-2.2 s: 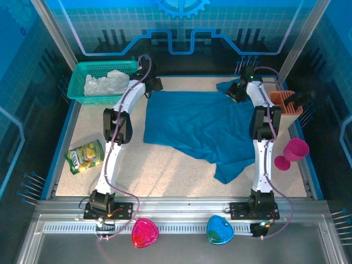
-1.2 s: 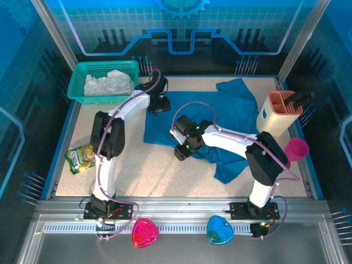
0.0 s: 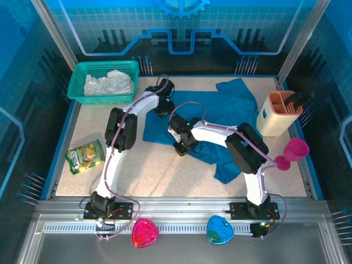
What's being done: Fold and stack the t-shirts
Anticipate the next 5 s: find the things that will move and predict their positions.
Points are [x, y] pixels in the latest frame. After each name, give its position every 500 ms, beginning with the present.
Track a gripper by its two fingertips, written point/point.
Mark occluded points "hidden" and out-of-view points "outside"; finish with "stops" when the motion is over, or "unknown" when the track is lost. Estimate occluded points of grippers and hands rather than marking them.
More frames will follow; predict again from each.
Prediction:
robot's left gripper: [165, 115]/[171, 114] [165, 114]/[171, 113] [165, 114]/[171, 113] [163, 114]/[172, 113] [161, 111]/[170, 111] [161, 114]/[169, 115] [161, 114]/[169, 115] [161, 115]/[168, 115] [161, 113]/[168, 114] [160, 113]/[168, 114] [146, 111]/[157, 112]
robot's right gripper: [181, 153]/[184, 151] [183, 161]/[183, 161] [185, 168]/[187, 165] [176, 166]/[180, 160] [167, 161]/[171, 157] [166, 157]/[171, 152] [166, 153]/[166, 153] [163, 165]/[163, 165] [173, 147]/[173, 147] [182, 144]/[183, 144] [169, 150]/[172, 147]

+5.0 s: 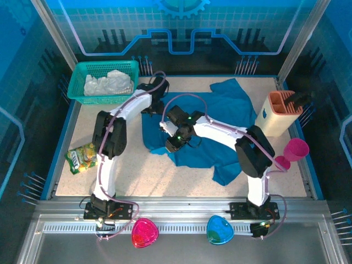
blue t-shirt: [203, 129] [203, 129] [203, 129] [202, 129] [202, 129] [199, 132] [196, 135] [195, 133] stops
robot's left gripper: [147, 111]/[157, 112] [144, 111]/[155, 111] [117, 114]/[129, 112] [119, 119]/[130, 116] [120, 119]/[131, 116] [121, 119]/[132, 116] [122, 121]/[133, 118] [145, 134]/[156, 133] [145, 125]/[155, 125] [145, 125]/[157, 124] [147, 124]/[160, 123]
robot's right gripper: [170, 149]/[172, 147] [157, 163]/[160, 158] [150, 164]/[151, 155] [152, 159]/[152, 155] [148, 163]/[148, 162] [139, 167]/[139, 167] [136, 170]/[139, 166] [196, 140]/[204, 138] [225, 155]/[234, 156] [209, 173]/[218, 172] [208, 173]/[216, 172]

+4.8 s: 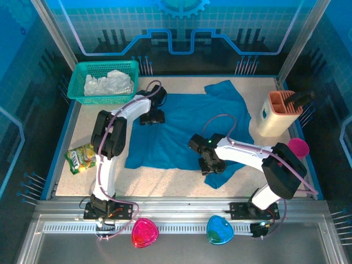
robot's left gripper: [146, 124]/[159, 123] [147, 124]/[160, 123] [148, 123]/[160, 123] [150, 125]/[160, 125] [149, 124]/[158, 124] [148, 124]/[158, 124] [147, 124]/[157, 123] [146, 124]/[156, 123] [143, 118]/[155, 118] [151, 106]/[165, 106] [152, 110]/[163, 109]
robot's right gripper: [207, 172]/[216, 171] [210, 173]/[214, 172] [216, 172]/[216, 172] [241, 181]/[242, 181] [240, 180]/[246, 182] [230, 166]/[236, 168] [224, 148]/[228, 149] [226, 140]/[229, 141] [227, 133]/[230, 134] [216, 103]/[226, 103] [221, 101]/[227, 101]

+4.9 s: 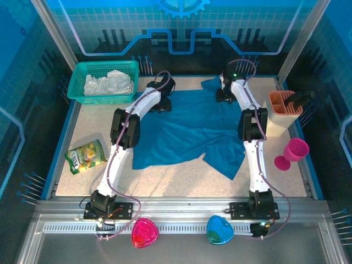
blue t-shirt: [194, 126] [194, 127] [195, 135] [195, 143] stops
robot's left gripper: [152, 110]/[164, 110] [161, 109]/[162, 109] [159, 114]/[160, 114] [154, 128]/[160, 128] [140, 112]/[153, 111] [133, 112]/[142, 111] [136, 110]/[144, 108] [145, 112]/[153, 112] [145, 94]/[153, 94] [145, 110]/[153, 111] [153, 114]/[161, 115]
robot's right gripper: [219, 101]/[227, 101] [225, 102]/[225, 102] [230, 107]/[230, 107] [229, 128]/[230, 128] [231, 121]/[235, 121] [230, 125]/[231, 125] [230, 127]/[231, 127] stops

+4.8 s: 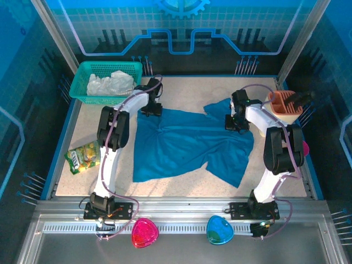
robot's left gripper: [149, 114]/[157, 115] [161, 116]/[169, 117] [158, 104]/[168, 106] [148, 101]/[156, 102] [151, 103]/[157, 105] [152, 104]/[159, 106] [155, 106]/[155, 106] [153, 103]/[153, 103] [153, 110]/[154, 110] stops
robot's right gripper: [230, 129]/[230, 129] [231, 130]/[231, 130] [231, 130]/[231, 130] [231, 130]/[231, 130] [231, 130]/[231, 130] [231, 130]/[232, 130] [232, 129]/[233, 129] [232, 103]/[241, 104] [229, 105]/[236, 106] [230, 109]/[230, 109] [218, 119]/[220, 119]

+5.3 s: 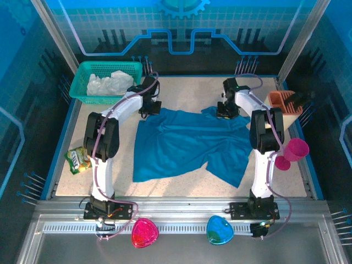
blue t-shirt: [195, 145] [193, 147] [192, 150] [191, 151] [190, 152] [190, 152] [191, 151] [191, 151] [191, 151] [191, 151] [191, 148]
robot's right gripper: [219, 117]/[224, 117] [225, 98]/[231, 99] [233, 129]/[235, 129] [237, 123]/[240, 124] [233, 120]/[240, 123] [227, 120]/[234, 125] [227, 104]/[228, 105] [224, 113]/[224, 113] [223, 115]/[227, 117] [222, 110]/[227, 111] [225, 110]/[225, 110]

